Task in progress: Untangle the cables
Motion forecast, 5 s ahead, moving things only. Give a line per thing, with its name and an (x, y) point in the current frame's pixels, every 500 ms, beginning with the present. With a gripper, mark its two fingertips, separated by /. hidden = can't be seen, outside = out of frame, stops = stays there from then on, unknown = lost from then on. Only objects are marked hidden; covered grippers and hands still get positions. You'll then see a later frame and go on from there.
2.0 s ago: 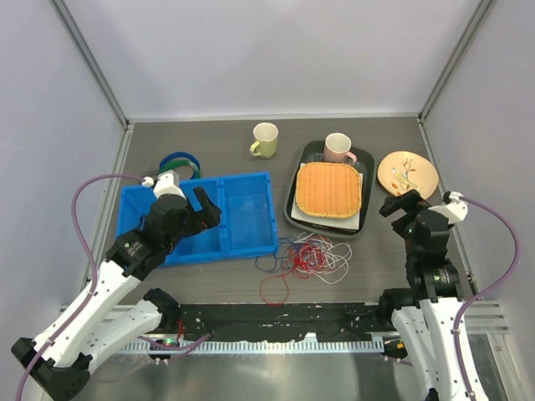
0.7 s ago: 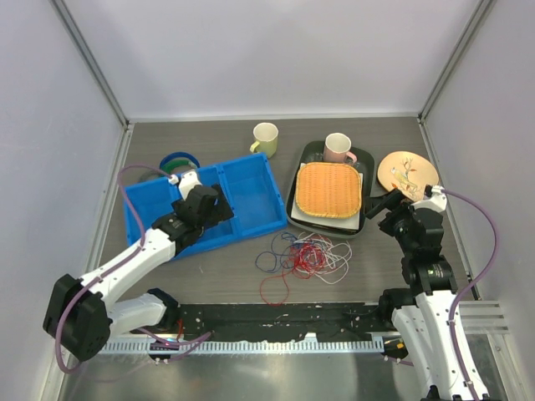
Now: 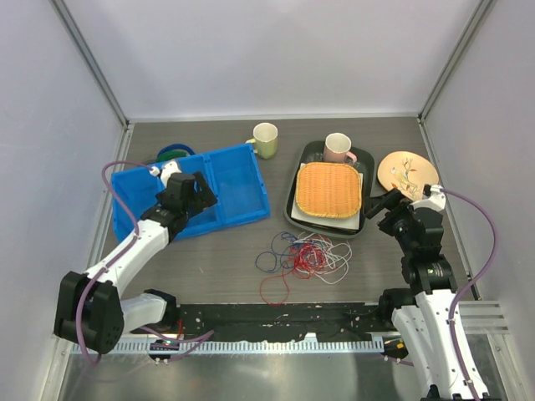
red cable: (299, 265) (299, 265) (299, 265) (301, 266) (319, 255) (324, 241) (322, 241) (312, 241) (308, 238) (313, 235) (318, 233)
white cable: (324, 257) (324, 257) (324, 257) (324, 256) (340, 245) (336, 229) (331, 228) (325, 230) (321, 233) (322, 234) (324, 235)
thin blue cable: (288, 249) (288, 249) (288, 249) (288, 242) (301, 232) (300, 221) (300, 220) (297, 221) (293, 226) stops
thin blue cable: (276, 257) (276, 257) (276, 257) (276, 255) (291, 248) (295, 241) (294, 240) (287, 239) (278, 240) stops
dark tray: (330, 190) (330, 190) (330, 190) (330, 190) (333, 172) (329, 158) stops
orange woven mat: (329, 190) (329, 190) (329, 190) (329, 190) (332, 173) (329, 159) stops
white square plate: (328, 197) (328, 197) (328, 197) (328, 197) (332, 180) (329, 166) stops
pink mug: (338, 149) (338, 149) (338, 149) (338, 149) (331, 134) (328, 122) stops
robot's left gripper: (186, 209)/(211, 195) (211, 209)/(237, 201) (229, 232)/(254, 228) (229, 231)/(254, 226) (228, 232)/(254, 227) (228, 232)/(254, 227) (236, 236)/(262, 233) (258, 231)/(284, 230) (262, 231)/(289, 230) (270, 230)/(294, 229) (283, 231)/(290, 231)
robot's right gripper: (365, 199)/(386, 213) (319, 219)/(342, 220) (295, 260)/(321, 251) (306, 243)/(328, 240) (317, 223)/(340, 222) (308, 202)/(333, 202) (320, 229)/(341, 228) (313, 221)/(313, 221) (315, 216)/(315, 216) (325, 212)/(326, 212) (331, 212)/(332, 212)

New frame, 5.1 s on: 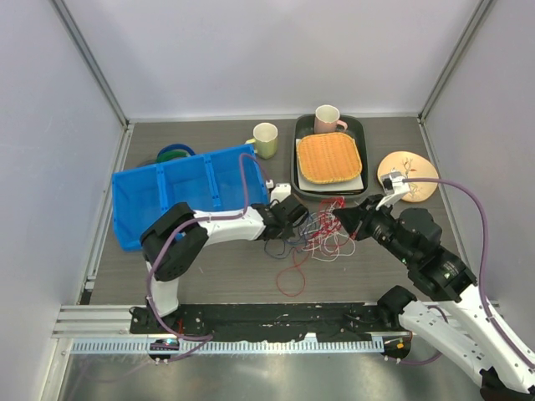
red cable: (319, 232) (328, 242) (345, 240) (349, 242) stops
white cable: (325, 236) (314, 231) (315, 230) (319, 237) stops
thin blue cable: (295, 227) (264, 210) (215, 205) (205, 209) (238, 213) (251, 222) (267, 231) (288, 218) (290, 202) (298, 196) (299, 193)
thin blue cable: (283, 240) (273, 233) (231, 224) (215, 227) (247, 240) (256, 241) (268, 241) (284, 244) (277, 244) (290, 231) (294, 236)
robot's left gripper: (284, 232)/(284, 232) (246, 201)/(247, 201) (177, 192)/(177, 192) (200, 200)/(201, 200) (229, 201)/(230, 201) (234, 207)/(235, 207) (222, 211)/(232, 210) (238, 221)/(264, 227) (257, 229)/(278, 243) (272, 231)/(290, 245) (288, 220)/(306, 236)
robot's right gripper: (335, 210)/(335, 210) (363, 228)/(364, 228) (394, 236)/(394, 237) (334, 221)/(354, 223) (282, 245)/(296, 233) (265, 247)/(275, 236) (292, 219)/(293, 219) (300, 197)/(300, 197) (302, 181)/(302, 181) (315, 177)/(316, 177) (307, 177)/(308, 177)

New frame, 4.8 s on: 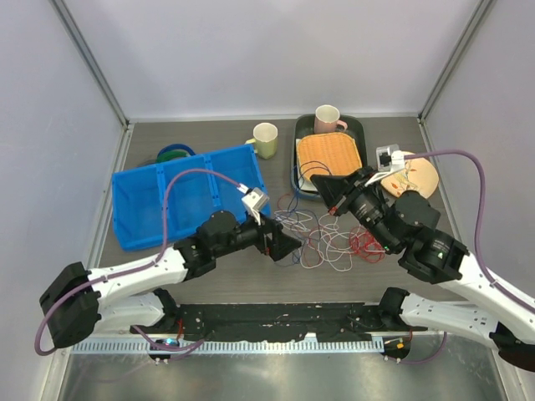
thin blue cable: (301, 194) (295, 192) (277, 201) (259, 220) (259, 226) (257, 228) (246, 240) (221, 213) (225, 168) (248, 179) (249, 190)
thin blue cable: (293, 236) (297, 236) (286, 243) (277, 252) (280, 251) (286, 247) (331, 213) (338, 214) (335, 219) (331, 222) (323, 225)
robot's left gripper: (282, 225)/(300, 241) (299, 212)/(300, 213) (279, 220)/(280, 220) (271, 231)/(272, 231) (272, 235)/(272, 235) (272, 235)/(273, 235) (265, 246)/(266, 246) (233, 216)/(234, 216) (231, 164)/(233, 163) (229, 178)/(257, 173) (220, 173)/(250, 168)
robot's right gripper: (312, 176)/(312, 176) (307, 176)/(308, 176) (304, 175)/(305, 175) (279, 209)/(297, 201) (297, 240)/(313, 230) (290, 239)/(290, 239) (347, 205)/(348, 205) (362, 209)/(363, 209) (356, 211)/(357, 211) (349, 211)/(349, 211) (340, 213)/(340, 213)

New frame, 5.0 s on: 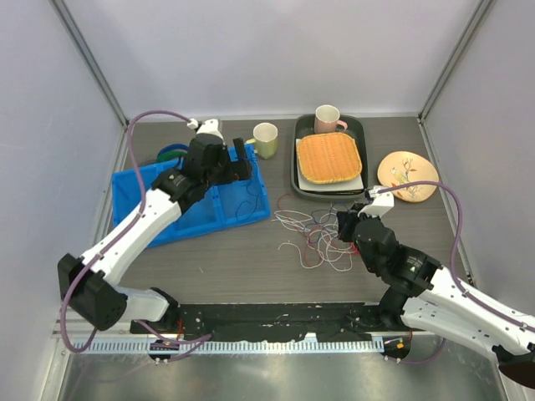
thin blue cable: (249, 190) (247, 195) (246, 205) (245, 204) (246, 203) (244, 201) (249, 154) (235, 154) (236, 200) (246, 196) (245, 193)
thin blue cable: (323, 225) (319, 227) (300, 236) (310, 242) stops
robot's left gripper: (221, 172)/(251, 167) (212, 188)/(241, 187) (207, 193)/(237, 192) (208, 188)/(239, 186) (206, 185)/(238, 184) (207, 187)/(239, 186) (204, 203)/(235, 201) (183, 215)/(212, 202) (171, 224)/(198, 207) (180, 223)/(207, 209) (243, 225)/(272, 224)
robot's right gripper: (339, 213)/(340, 213) (332, 214)/(332, 214) (288, 216)/(289, 215) (266, 221)/(277, 201) (253, 189)/(264, 171) (244, 173)/(244, 172) (253, 140)/(254, 140) (243, 125)/(243, 125) (239, 182)/(245, 179) (247, 178)/(275, 169) (345, 202)/(374, 210)

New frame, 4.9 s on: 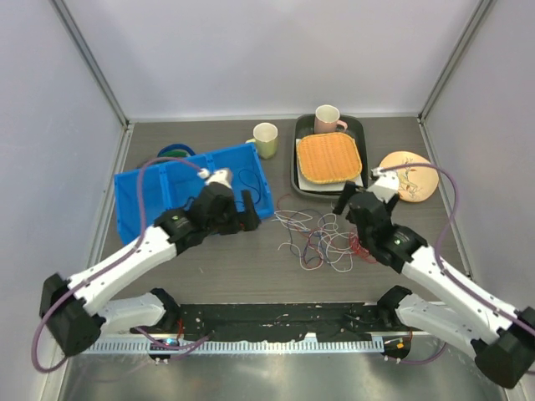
thin blue cable: (308, 241) (308, 241) (308, 241) (295, 224) (268, 192) (233, 160) (220, 146) (234, 153) (233, 162) (239, 183) (241, 189)
robot's left gripper: (231, 224)/(260, 220) (301, 231)/(329, 240) (318, 243)/(318, 243) (294, 213)/(295, 214) (266, 171)/(267, 172) (230, 134)/(231, 134) (217, 118)/(218, 118) (220, 114)/(221, 114) (224, 124)/(225, 124) (231, 156)/(231, 156) (224, 171)/(254, 167)
robot's right gripper: (341, 197)/(370, 205) (368, 203)/(395, 217) (370, 203)/(397, 218) (317, 213)/(341, 213) (299, 222)/(319, 215) (296, 226)/(314, 216) (296, 225)/(315, 215) (302, 220)/(323, 211) (304, 218)/(326, 210) (307, 217)/(329, 210) (311, 216)/(335, 211)

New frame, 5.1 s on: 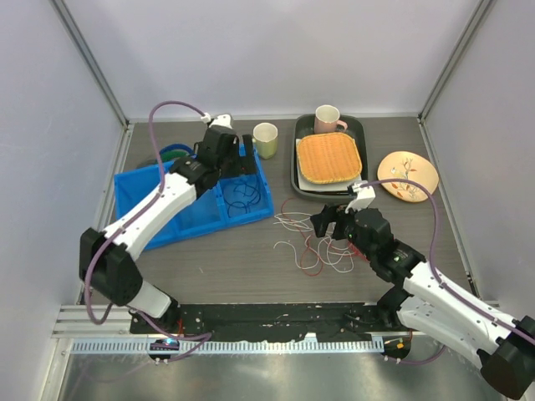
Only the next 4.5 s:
red cable: (343, 245) (343, 245) (343, 245) (328, 236) (303, 226) (296, 233) (297, 235) (293, 234) (289, 228) (290, 223)
robot's left gripper: (226, 168)/(256, 165) (238, 216)/(265, 220) (239, 219)/(265, 224) (239, 221)/(264, 227) (249, 223)/(270, 231) (266, 222)/(282, 227) (272, 217)/(273, 217) (265, 207)/(266, 207) (242, 163)/(243, 163) (190, 138)/(191, 138)
robot's right gripper: (312, 217)/(336, 214) (334, 225)/(360, 232) (349, 233)/(374, 245) (355, 216)/(356, 216) (290, 215)/(290, 215) (293, 220)/(293, 220) (294, 218)/(298, 215) (290, 220)/(304, 210) (283, 227)/(297, 220) (304, 226)/(304, 226)

